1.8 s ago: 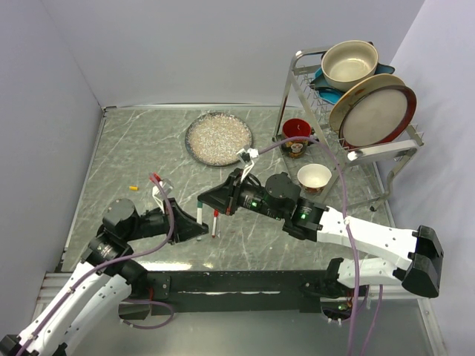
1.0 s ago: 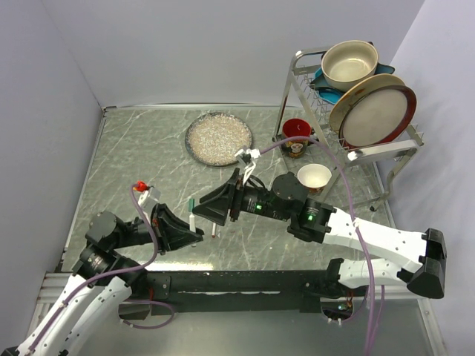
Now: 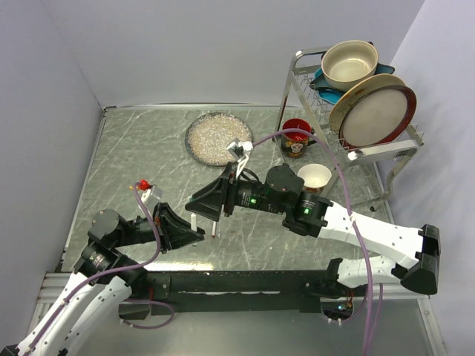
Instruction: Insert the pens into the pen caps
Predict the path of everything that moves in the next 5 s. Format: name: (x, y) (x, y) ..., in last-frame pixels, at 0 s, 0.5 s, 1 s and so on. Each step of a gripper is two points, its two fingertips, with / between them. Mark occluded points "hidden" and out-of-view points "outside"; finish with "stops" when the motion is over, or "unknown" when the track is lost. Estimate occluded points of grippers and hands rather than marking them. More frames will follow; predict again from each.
white pen with green tip: (194, 225) (194, 225) (194, 227) (193, 233) (193, 232) (194, 226) (196, 225) (198, 227) (199, 231) (199, 232) (200, 236)
green pen cap: (192, 204) (192, 204) (193, 207) (192, 213) (193, 213) (195, 208) (197, 207) (199, 209) (201, 213) hidden hidden
robot's left gripper: (203, 233)/(203, 234) (203, 233)/(203, 234) (203, 233)/(203, 235) (204, 234)/(204, 236) (201, 244)/(201, 245) (203, 231)/(203, 232) (203, 229)/(203, 230) (204, 231)/(204, 232) (206, 234)/(207, 235) (206, 236)/(207, 237) (206, 238)/(207, 239)
robot's right gripper: (185, 205)/(192, 196) (185, 205)/(191, 198) (187, 202)/(188, 201) (189, 206)/(190, 204) (187, 218)/(187, 216) (192, 204)/(194, 203) (192, 203)/(193, 202) (195, 206)/(197, 206) (196, 210)/(197, 209) (194, 213)/(196, 212) (193, 217)/(195, 216)

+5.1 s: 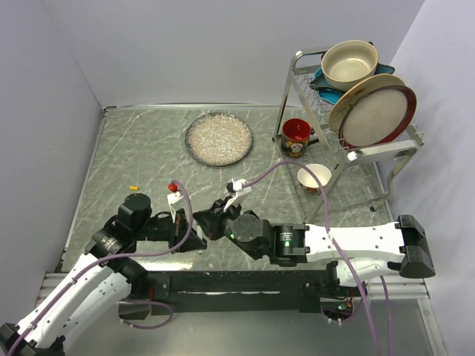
white pen with green tip: (200, 237) (199, 219) (197, 203) (210, 203) (229, 223) (232, 225) stops
green pen cap: hidden hidden (195, 185) (211, 187) (229, 203) (236, 210) stops
robot's left gripper: (206, 241)/(206, 242) (205, 241)/(206, 242) (204, 204)/(204, 205) (216, 209)/(217, 209) (231, 226)/(232, 226) (228, 230)/(233, 230) (226, 222)/(234, 221) (163, 198)/(170, 185) (130, 227)/(133, 211) (131, 237)/(132, 227) (131, 233)/(131, 233)
robot's right gripper: (194, 219)/(196, 218) (197, 218)/(199, 217) (211, 242)/(223, 234) (221, 247)/(239, 233) (237, 249)/(253, 236) (239, 251)/(255, 238) (237, 253)/(253, 239) (235, 257)/(249, 243) (234, 260)/(248, 245) stops

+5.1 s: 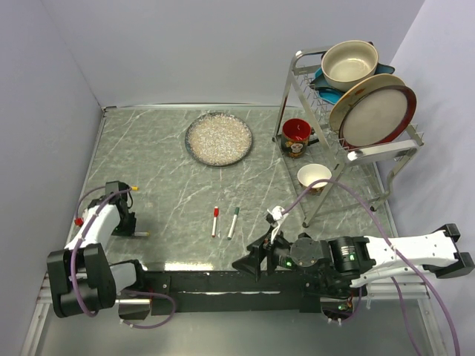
white pen with yellow tip: (134, 234) (147, 199) (176, 199) (179, 202) (178, 202) (181, 214) (182, 216) (181, 215) (187, 215) (203, 215) (217, 215)
robot's left gripper: (131, 233)/(131, 233) (145, 193)/(146, 193) (175, 199)/(175, 199) (179, 202)/(180, 202) (178, 198)/(180, 200) (177, 194)/(178, 194) (179, 197)/(179, 197) (180, 198)/(180, 198) (179, 197)/(180, 198) (157, 181)/(164, 166) (133, 199)/(136, 181)
robot's right gripper: (232, 263)/(246, 247) (207, 272)/(220, 253) (192, 236)/(206, 220) (178, 226)/(188, 214) (179, 219)/(179, 218) (181, 228)/(182, 226) (177, 232)/(182, 224) (175, 226)/(179, 220) (175, 220)/(175, 220) (189, 215)/(191, 214) (212, 218)/(213, 217)

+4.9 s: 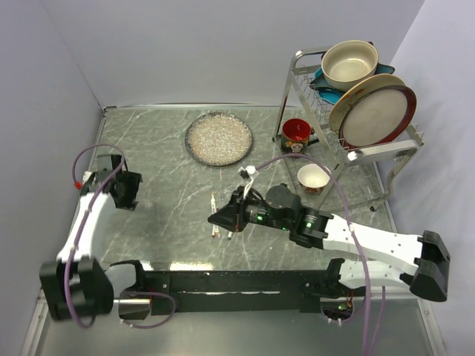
white pen with yellow tip: (215, 215) (227, 212) (229, 214) (234, 217) (236, 219) (236, 220) (237, 218) (237, 218) (239, 217) (244, 217) (243, 222)
yellow pen cap: hidden (134, 188) (134, 188) (134, 188) (134, 188) (134, 188) (134, 188) (136, 191) (137, 193) (137, 193) (158, 192)
robot's left gripper: (136, 201)/(140, 182) (123, 191)/(126, 176) (118, 166)/(130, 158) (134, 172)/(144, 173) (132, 179)/(142, 183) (132, 182)/(141, 187) (131, 184)/(140, 188) (134, 188)/(141, 191) (136, 192)/(144, 195) (136, 192)/(143, 194) (145, 192)/(145, 192)
robot's right gripper: (209, 218)/(210, 217) (220, 217)/(222, 215) (222, 219)/(224, 217) (227, 222)/(229, 220) (230, 224)/(231, 223) (230, 225)/(231, 223) (231, 223)/(233, 221) (232, 222)/(233, 220) (232, 223)/(233, 221) (237, 221)/(239, 219) (240, 220)/(242, 218)

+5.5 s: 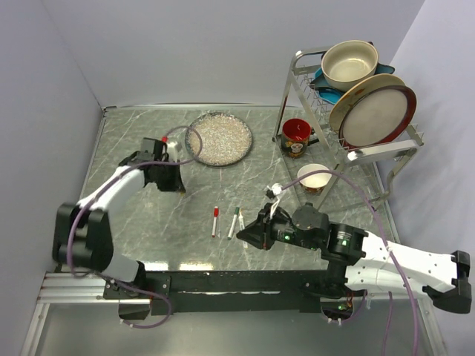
white pen with yellow tip: (243, 228) (222, 226) (204, 223) (198, 223) (197, 222) (197, 223) (196, 223) (196, 222) (197, 224) (197, 229) (196, 232)
yellow pen cap: (181, 191) (198, 183) (192, 192) (191, 195) (189, 197) (187, 199) (188, 200) (189, 202) (190, 205) (189, 209) (189, 211)
robot's left gripper: (183, 190)/(184, 190) (199, 183)/(199, 183) (192, 191)/(192, 191) (191, 194)/(191, 194) (188, 195)/(188, 195) (186, 196)/(186, 196) (189, 200)/(189, 200) (190, 203)/(191, 204) (188, 203)/(191, 216) (189, 198)/(192, 211) (190, 200)/(192, 209)
robot's right gripper: (237, 234)/(239, 232) (217, 231)/(219, 229) (199, 229)/(200, 227) (193, 228)/(194, 226) (192, 229)/(194, 227) (192, 229)/(193, 227) (191, 228)/(192, 226) (191, 227)/(193, 226) (190, 230)/(191, 228) (190, 237)/(191, 234) (189, 237)/(190, 235)

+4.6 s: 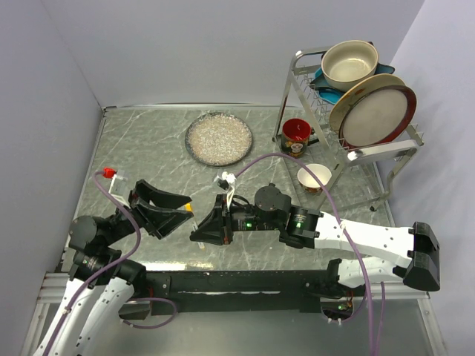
white pen with yellow tip: (197, 230) (196, 232) (195, 232) (192, 224) (188, 222) (184, 212) (197, 199) (199, 205) (197, 218) (196, 220) (200, 221)
yellow pen cap: (189, 209) (189, 211) (187, 212) (182, 204) (176, 202) (174, 192) (196, 179) (199, 186) (198, 202) stops
robot's left gripper: (189, 198)/(192, 211) (191, 201)/(192, 208) (192, 207)/(192, 208) (186, 194)/(186, 194) (176, 195)/(176, 195) (178, 183)/(178, 183) (201, 169)/(201, 170) (202, 185)/(203, 185) (198, 201)/(199, 201) (193, 203)/(198, 202) (181, 172)/(201, 175)
robot's right gripper: (190, 237)/(191, 234) (189, 238)/(190, 235) (189, 237)/(190, 235) (185, 222)/(186, 220) (178, 222)/(179, 221) (177, 210)/(179, 209) (198, 207)/(203, 199) (227, 223)/(238, 205) (230, 228)/(241, 211) (224, 236)/(237, 218) (230, 224)/(248, 208)

